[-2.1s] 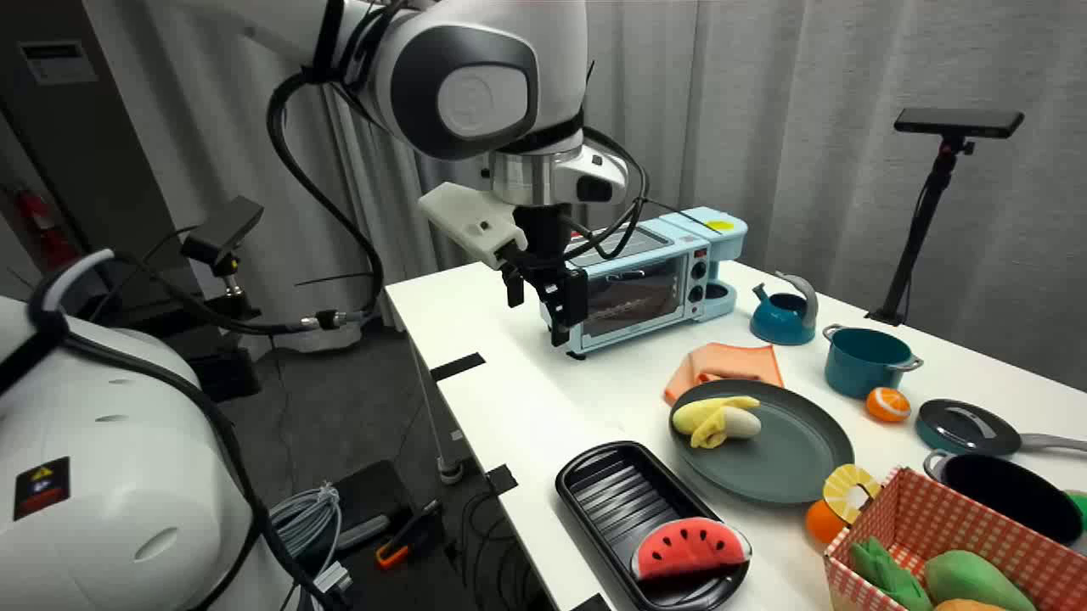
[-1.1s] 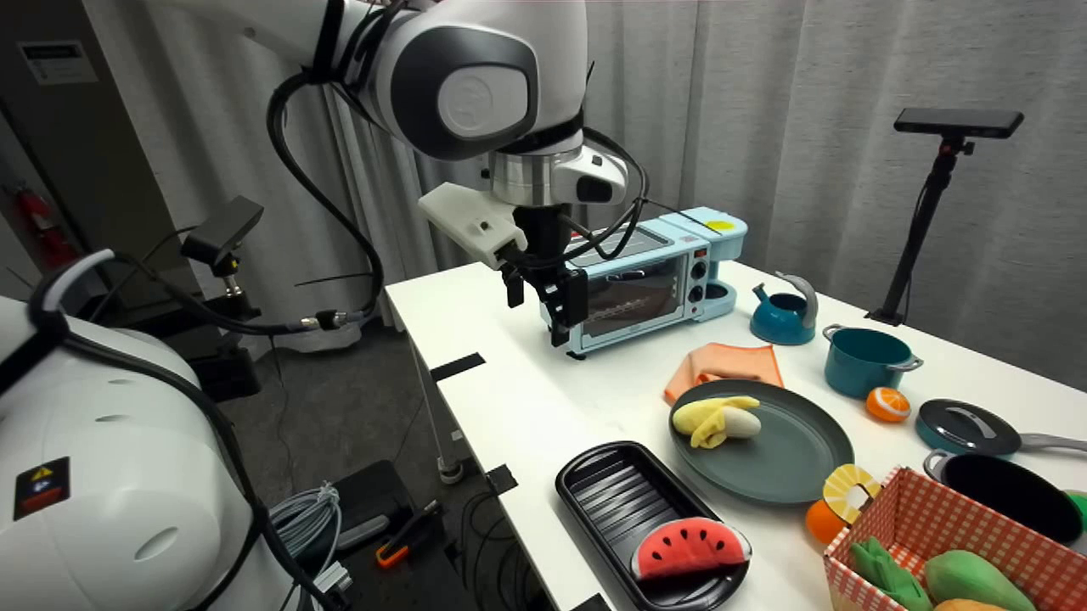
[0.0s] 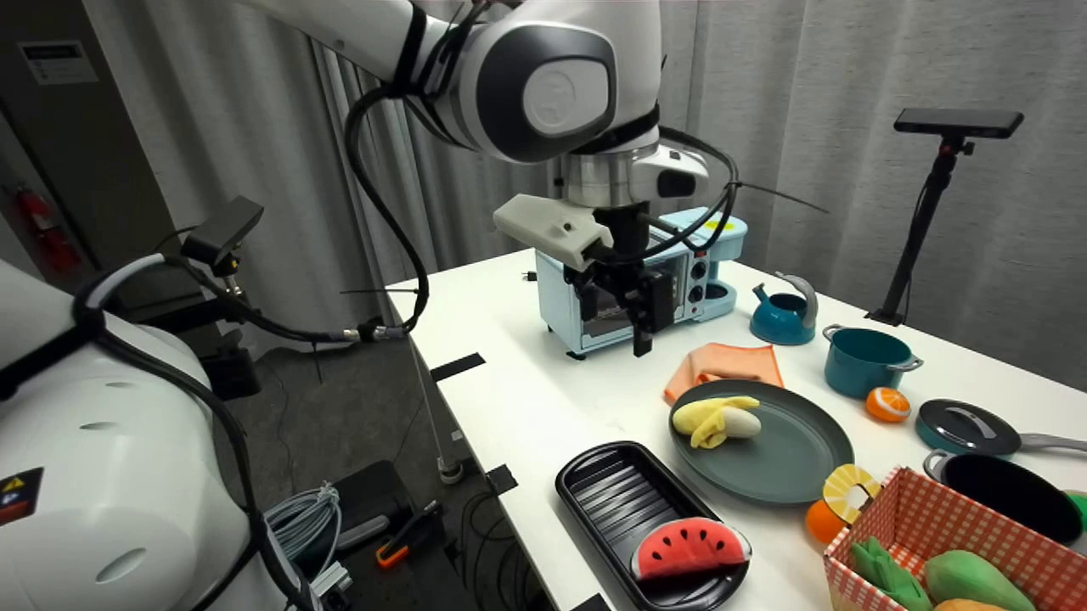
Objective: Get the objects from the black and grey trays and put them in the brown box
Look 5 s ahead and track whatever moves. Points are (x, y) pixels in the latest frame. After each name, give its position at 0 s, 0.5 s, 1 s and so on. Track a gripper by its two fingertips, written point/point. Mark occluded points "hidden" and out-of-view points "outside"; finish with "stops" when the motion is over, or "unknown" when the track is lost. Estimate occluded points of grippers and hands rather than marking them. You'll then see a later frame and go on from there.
plush watermelon slice: (690, 550) (690, 550) (690, 550) (690, 550) (690, 550) (690, 550) (688, 555) (689, 526) (724, 435) (809, 412) (910, 417)
gripper: (643, 351)/(594, 320) (704, 426)/(649, 388) (731, 484)/(671, 441) (730, 487)/(671, 443) (720, 512)/(662, 467) (726, 550)/(666, 506) (710, 571)/(672, 542) (694, 533)/(686, 528) (724, 434)/(718, 431) (805, 363)/(797, 361) (970, 366)/(958, 363)

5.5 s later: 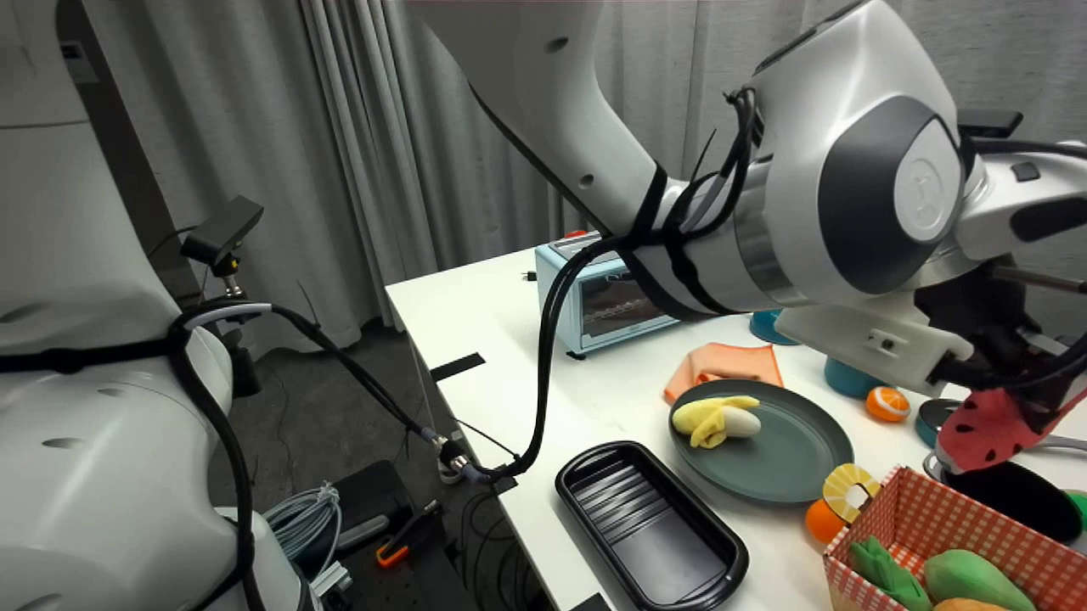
plush watermelon slice: (1004, 423) (899, 515) (914, 530) stops
plush peeled banana: (717, 419) (717, 419) (717, 419) (717, 419) (717, 419) (717, 419) (717, 419) (720, 418) (726, 414) (732, 410) (786, 376)
gripper: (1038, 417)/(997, 402) (1035, 451)/(942, 406) (946, 423)/(873, 374) (846, 402)/(794, 360) (807, 404)/(761, 367) (786, 421)/(745, 384) (769, 431)/(733, 392) (758, 426)/(730, 394) (741, 416)/(733, 406) (746, 406)/(744, 404) (795, 358)/(793, 356)

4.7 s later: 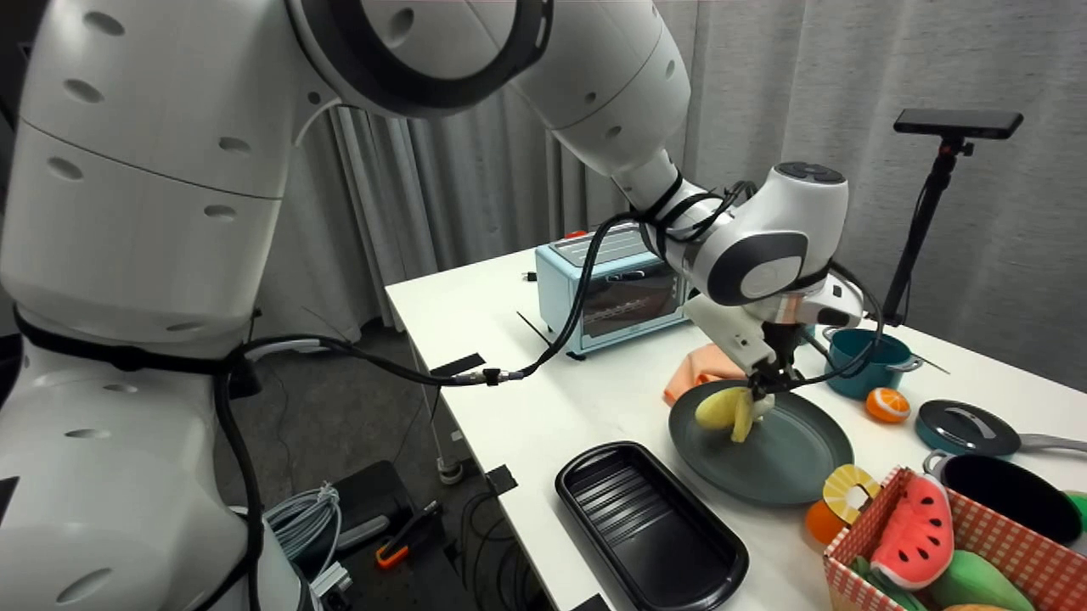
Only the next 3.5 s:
plush peeled banana: (734, 409) (813, 359) (887, 397) (958, 477) (1030, 558) (1039, 568) stops
gripper: (756, 398)/(754, 396) (826, 337)/(822, 334) (966, 335)/(960, 332) outside outside outside/(1024, 400) outside/(1009, 392) outside/(1007, 393)

